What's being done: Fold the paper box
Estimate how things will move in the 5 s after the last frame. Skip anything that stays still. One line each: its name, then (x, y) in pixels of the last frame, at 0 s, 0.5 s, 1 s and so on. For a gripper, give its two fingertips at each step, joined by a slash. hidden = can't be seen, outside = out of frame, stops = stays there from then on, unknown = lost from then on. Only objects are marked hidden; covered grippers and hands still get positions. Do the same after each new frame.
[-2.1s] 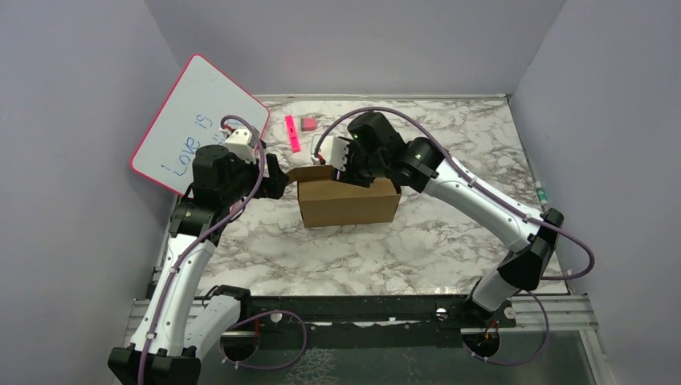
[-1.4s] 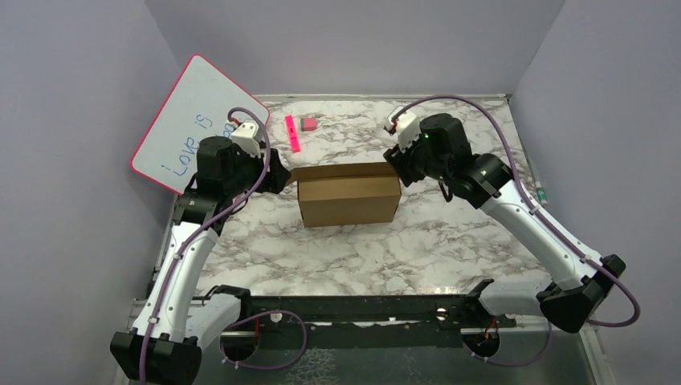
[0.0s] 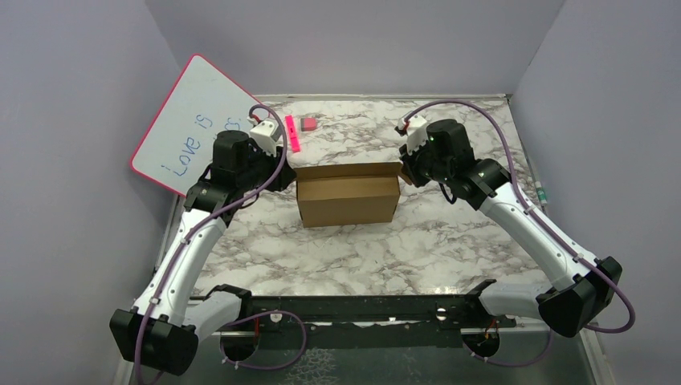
robot's left gripper: (289, 170)/(296, 173) (296, 172)/(300, 173) stops

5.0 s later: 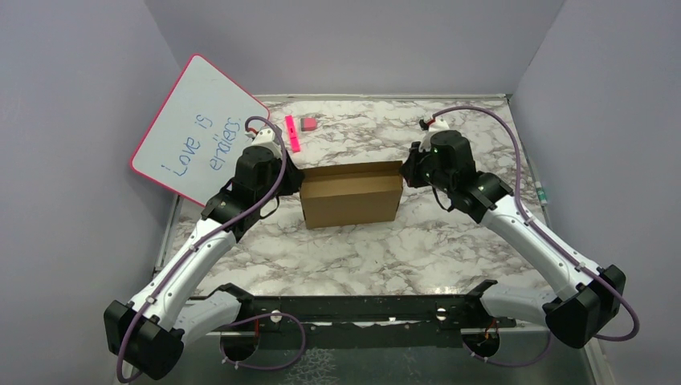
robot's left gripper: (300, 175)/(305, 174) (301, 177)/(305, 176) (297, 188)/(312, 188) (281, 179)/(307, 175) (280, 183)/(297, 174) (291, 192)/(301, 186) stops
robot's right gripper: (400, 170)/(400, 170) (400, 173)/(400, 173) (395, 186)/(400, 185) (390, 180)/(410, 176) (398, 172)/(414, 173) (392, 183)/(402, 184) stops

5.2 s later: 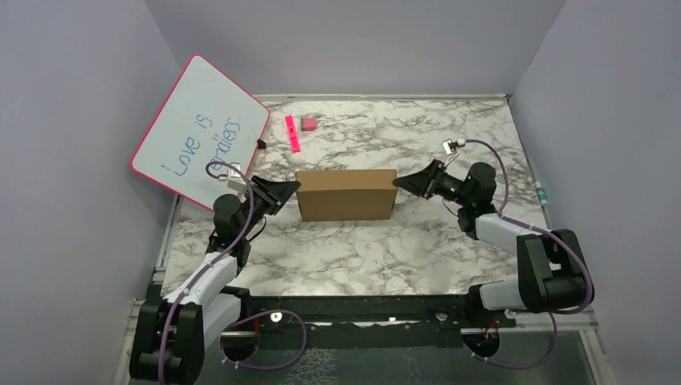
brown cardboard box: (347, 195) (347, 193) (348, 192) (348, 191) (348, 191) (348, 191) (348, 191) (350, 192) (360, 185) (370, 176) (371, 183)
robot's left gripper: (295, 187)/(297, 183) (293, 183)/(296, 180) (297, 183)/(299, 180) (288, 177)/(296, 170) (250, 152)/(280, 151) (231, 174)/(265, 170) (222, 176)/(257, 168) stops
robot's right gripper: (395, 184)/(398, 184) (396, 178)/(398, 179) (397, 178)/(399, 179) (399, 158)/(407, 158) (365, 175)/(375, 159) (340, 184)/(348, 155) (338, 193)/(341, 164) (338, 194)/(340, 174) (354, 187)/(358, 165) (359, 193)/(362, 169) (362, 200)/(370, 170)

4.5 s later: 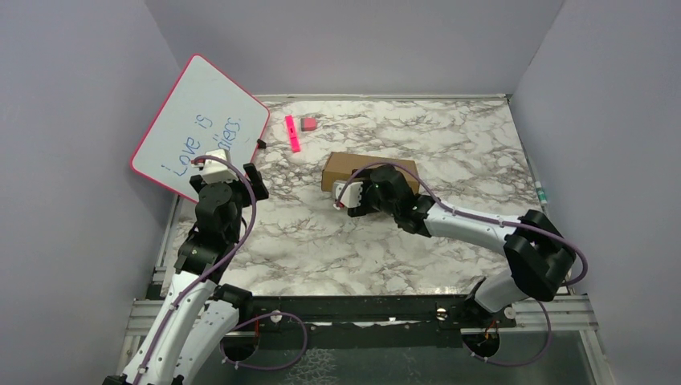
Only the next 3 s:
robot's left gripper: (223, 179)/(257, 172) (223, 179)/(257, 172) (226, 178)/(260, 172) (222, 176)/(258, 172) (201, 184)/(237, 178) (200, 196)/(234, 188) (196, 196)/(230, 187)
robot's right gripper: (360, 193)/(363, 169) (361, 197)/(369, 168) (359, 199)/(377, 171) (420, 148)/(453, 146) (490, 163)/(526, 172) (484, 180)/(521, 186) (479, 182)/(516, 184)

